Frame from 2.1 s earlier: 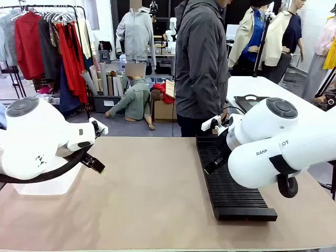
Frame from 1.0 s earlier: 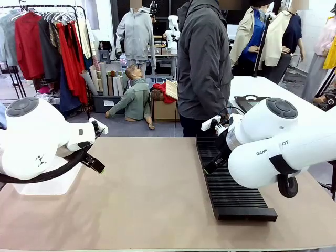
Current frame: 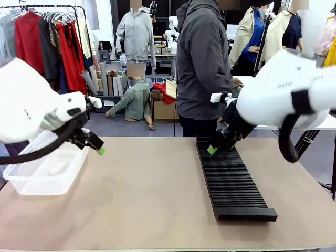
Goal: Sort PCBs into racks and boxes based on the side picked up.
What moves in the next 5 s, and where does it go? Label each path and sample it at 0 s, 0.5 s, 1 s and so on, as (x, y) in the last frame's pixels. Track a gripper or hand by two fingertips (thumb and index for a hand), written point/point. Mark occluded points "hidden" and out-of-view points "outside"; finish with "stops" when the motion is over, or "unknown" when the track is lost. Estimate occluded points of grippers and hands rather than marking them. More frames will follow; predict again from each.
black tray with handles: hidden (261, 107) (257, 100) (244, 97) (218, 102) (178, 111) (155, 118) (152, 123) (152, 127) stops
green circuit board: hidden hidden hidden (231, 101) (205, 106) (161, 113) (138, 118) (135, 123) (135, 127) (136, 129) (143, 123)
green circuit board: hidden hidden hidden (240, 96) (224, 102) (190, 111) (169, 118) (166, 123) (166, 126) stops
hand on the left: outside (276, 115)/(280, 118) (269, 104)/(272, 108) (238, 99)/(240, 104) (190, 104)/(190, 109) (140, 109)/(137, 115) (118, 112)/(111, 118) (134, 116)/(114, 122) (147, 120)/(120, 126) (148, 125)/(123, 129) (145, 119)/(138, 118)
hand on the right: (239, 86)/(244, 85) (242, 83)/(249, 84) (241, 82)/(249, 81) (238, 83)/(246, 84) (232, 90)/(238, 94) (210, 101)/(214, 106) (189, 111)/(196, 117) (182, 117)/(190, 121) (181, 119)/(189, 123) stops
robot's left gripper: (102, 152)/(84, 147) (97, 133)/(80, 135) (75, 108)/(70, 120) (54, 96)/(54, 112) stops
robot's right gripper: (228, 146)/(210, 150) (230, 133)/(216, 127) (243, 117)/(241, 102) (260, 111)/(266, 93) (259, 115)/(265, 97) stops

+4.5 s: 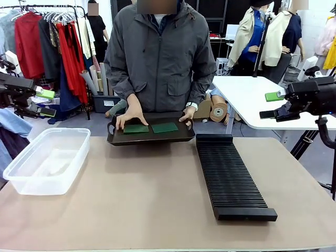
green circuit board: (136, 129) (143, 123) (148, 122) (150, 127) (149, 123) (151, 122) (153, 121) (156, 123) (161, 125) (167, 127) (168, 127)
hand on the left: (148, 125)/(123, 129) (145, 119)/(138, 118) (145, 117)/(148, 113) (146, 119)/(150, 115) (146, 116)/(151, 111) (148, 114)/(153, 110) (150, 114)/(156, 110) (154, 114)/(159, 110) (159, 116)/(163, 113) (164, 118)/(169, 114) (165, 118)/(170, 115)
robot's right gripper: (260, 115)/(266, 98) (260, 115)/(266, 98) (260, 115)/(266, 98) (260, 115)/(266, 98) (260, 115)/(266, 98) (256, 121)/(261, 104) (241, 123)/(246, 108) (225, 123)/(230, 107) (212, 122)/(215, 105) (198, 127)/(200, 109) (190, 130)/(191, 113)

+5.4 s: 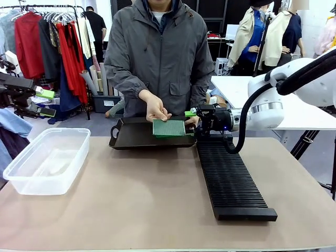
black tray with handles: (153, 133) (153, 133) (153, 133) (153, 132) (153, 132) (152, 133) (152, 133) (148, 132) (145, 130) stops
green circuit board: (168, 133) (169, 133) (169, 133) (169, 132) (168, 132) (167, 132) (166, 132) (163, 132) (160, 130) stops
hand on the left: (166, 119)/(171, 115) (166, 120)/(171, 116) (165, 120)/(170, 116) (163, 120)/(169, 115) (161, 119)/(166, 114) (159, 118)/(164, 113) (158, 117)/(162, 112) (119, 124)/(121, 127) (107, 127)/(102, 129) (104, 127)/(100, 129) (103, 129)/(98, 130)
hand on the right: (184, 123)/(192, 129) (185, 123)/(192, 129) (185, 123)/(192, 129) (185, 123)/(192, 129) (184, 123)/(192, 129) (183, 123)/(191, 129) (183, 123)/(191, 129) (180, 121)/(188, 127) (176, 120)/(184, 125) stops
robot's right gripper: (184, 132)/(185, 114) (179, 133)/(180, 116) (175, 129)/(176, 119) (172, 126)/(172, 125) stops

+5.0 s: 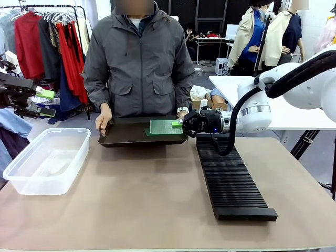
green circuit board: (166, 127) (166, 127) (170, 125) (187, 122) (204, 126) (217, 132) (220, 134) (224, 137) (225, 141) (224, 143) (224, 144)
hand on the left: (103, 129)/(98, 130) (104, 128)/(99, 129) (106, 127)/(100, 128) (108, 125)/(103, 126) stops
hand on the right: (174, 120)/(183, 125) (174, 120)/(182, 125) (177, 121)/(185, 127) (180, 125)/(187, 132) stops
robot's right gripper: (172, 125)/(172, 125) (172, 125)/(172, 125) (175, 125)/(175, 124) (193, 119)/(193, 118) (211, 124)/(211, 124) (223, 127)/(223, 127) (225, 129)/(225, 129) (231, 133)/(231, 133) (230, 141)/(230, 141) stops

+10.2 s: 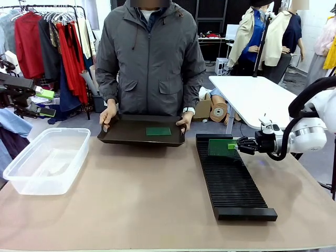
green circuit board: (159, 131) (158, 131) (158, 131) (158, 131) (158, 130) (159, 131) (159, 131) (160, 131) (157, 127) (157, 124) (158, 123)
hand on the right: (176, 123)/(183, 131) (176, 123)/(182, 130) (176, 123)/(182, 130) (176, 123)/(182, 130) (176, 123)/(182, 130) (178, 122)/(187, 129) (173, 123)/(182, 131) (162, 127)/(169, 134) (163, 124)/(168, 130) (164, 122)/(163, 124) (165, 123)/(156, 118)
robot's right gripper: (227, 146)/(227, 146) (228, 146)/(228, 147) (228, 146)/(228, 146) (228, 146)/(228, 147) (229, 147)/(229, 147) (229, 147)/(229, 148) (229, 141)/(232, 146) (231, 139)/(235, 147) stops

